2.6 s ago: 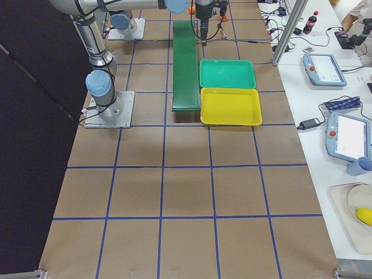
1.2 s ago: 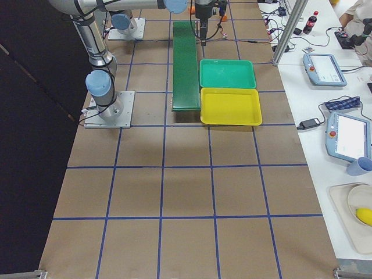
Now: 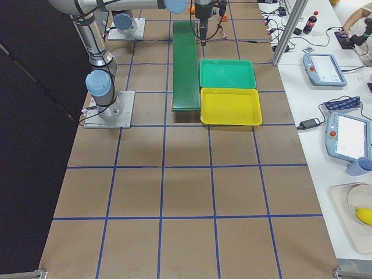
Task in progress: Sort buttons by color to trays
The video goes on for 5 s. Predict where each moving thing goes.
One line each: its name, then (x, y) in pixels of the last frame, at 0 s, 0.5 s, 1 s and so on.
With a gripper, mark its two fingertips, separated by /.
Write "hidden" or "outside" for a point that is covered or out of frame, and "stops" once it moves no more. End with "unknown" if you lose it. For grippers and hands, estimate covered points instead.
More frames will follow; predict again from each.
robot's left gripper: outside outside/(209, 1) (221, 1)/(222, 7) (223, 9)/(224, 15) (224, 10)/(225, 17) (224, 11)/(225, 18) (222, 13)/(223, 19) (221, 14)/(222, 20) (220, 11)/(221, 17) (214, 2)/(215, 7) (196, 10)/(196, 16)

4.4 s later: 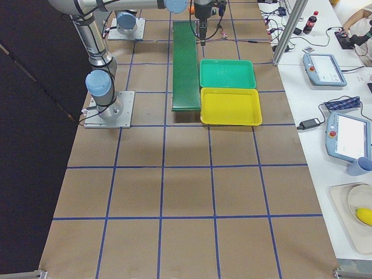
orange cylinder with white print: hidden hidden hidden (186, 20) (186, 23) (185, 25) (185, 26) (185, 28) (185, 29) (186, 31) (186, 32)
robot's left gripper: (217, 2)/(218, 8) (200, 8)/(200, 13) (187, 15)/(187, 21) (186, 19)/(186, 26) (185, 19)/(185, 25) (191, 3)/(192, 10) outside outside/(195, 6) (191, 6)/(194, 12) (192, 9)/(194, 13) (195, 5)/(196, 8)

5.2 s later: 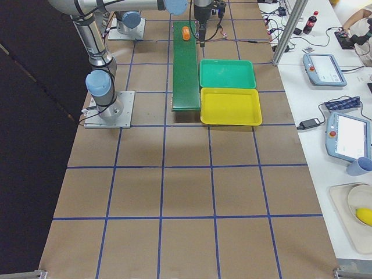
orange cylinder with white print: (186, 33) (186, 35) (186, 36) (186, 38) (186, 40) (186, 41) (186, 43) (186, 45) (186, 46) (186, 48) (186, 50)
plain orange cylinder: hidden hidden (188, 17) (187, 19) (187, 23) (186, 26) (186, 28) (186, 30) (186, 31) stops
robot's left gripper: (198, 1)/(199, 5) (197, 2)/(198, 6) (188, 15)/(191, 19) (186, 20)/(189, 24) (184, 20)/(189, 26) (192, 7)/(199, 13) outside outside (206, 1)/(207, 6) (206, 6)/(206, 10) (207, 2)/(207, 4)

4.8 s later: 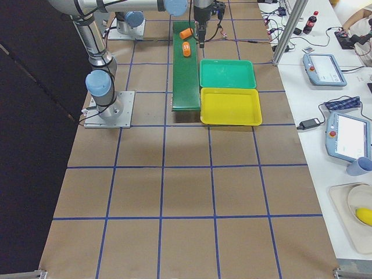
orange cylinder with white print: (186, 49) (187, 51) (187, 53) (187, 54) (187, 56) (187, 58) (187, 60) (187, 61) (187, 63) (187, 65) (187, 67)
plain orange cylinder: (186, 33) (186, 35) (186, 37) (187, 38) (187, 40) (187, 41) (187, 43) (187, 45) (187, 46) (187, 48) (187, 49)
yellow push button: hidden hidden hidden (189, 15) (185, 22) (185, 25) (185, 26) (185, 28) (185, 29) (185, 31) (185, 32)
robot's left gripper: (206, 6)/(206, 8) outside/(209, 0) (200, 3)/(200, 6) (190, 16)/(190, 18) (187, 22)/(186, 25) (195, 9)/(195, 16) outside/(208, 4) (205, 6)/(206, 11) (206, 14)/(206, 18) (206, 18)/(205, 22) (205, 20)/(204, 24)

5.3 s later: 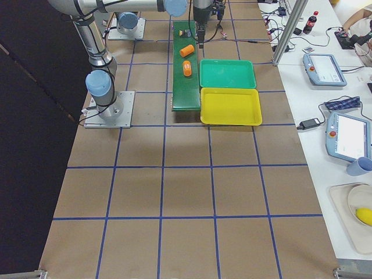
orange cylinder with white print: (187, 69) (187, 70) (187, 72) (187, 74) (187, 76) (187, 79) (188, 81) (188, 83) (188, 85) (188, 87) (188, 90)
plain orange cylinder: (187, 51) (187, 53) (187, 54) (187, 56) (187, 58) (187, 60) (187, 62) (187, 64) (187, 65) (187, 67) (188, 69)
yellow push button: (185, 34) (185, 35) (185, 37) (185, 38) (185, 40) (185, 42) (185, 43) (185, 45) (185, 47) (185, 48) (185, 50)
robot's left gripper: (204, 21)/(203, 25) (203, 22)/(202, 26) (204, 21)/(203, 25) (204, 22)/(203, 26) (203, 23)/(202, 27) (204, 18)/(203, 23) (202, 10)/(201, 14) (187, 18)/(186, 22) (185, 24)/(184, 28) (187, 23)/(186, 27) (200, 3)/(200, 10)

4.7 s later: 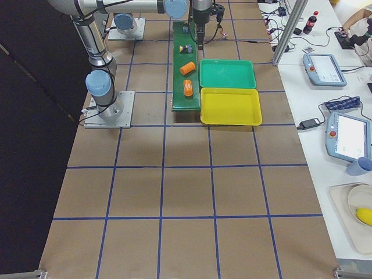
orange cylinder with white print: (188, 88) (188, 90) (188, 93) (188, 95) (188, 97) (188, 99) (190, 108) (192, 117) (194, 127) (195, 130) (195, 132)
plain orange cylinder: (187, 68) (188, 70) (188, 72) (188, 74) (188, 76) (188, 79) (188, 81) (188, 82) (188, 84) (188, 86) (188, 89)
yellow push button: (185, 49) (185, 51) (186, 53) (186, 54) (186, 56) (186, 58) (186, 60) (186, 62) (186, 64) (186, 65) (186, 67)
yellow push button: (185, 27) (186, 29) (186, 30) (186, 32) (186, 33) (186, 35) (186, 37) (186, 38) (187, 40) (187, 41) (187, 43)
robot's left gripper: (190, 18)/(189, 23) outside/(204, 6) (207, 2)/(209, 8) (207, 8)/(210, 14) (209, 13)/(211, 16) (213, 7)/(214, 9) (204, 10)/(204, 12) (189, 18)/(188, 21) (184, 23)/(183, 25) (190, 14)/(189, 20) (199, 2)/(199, 7)

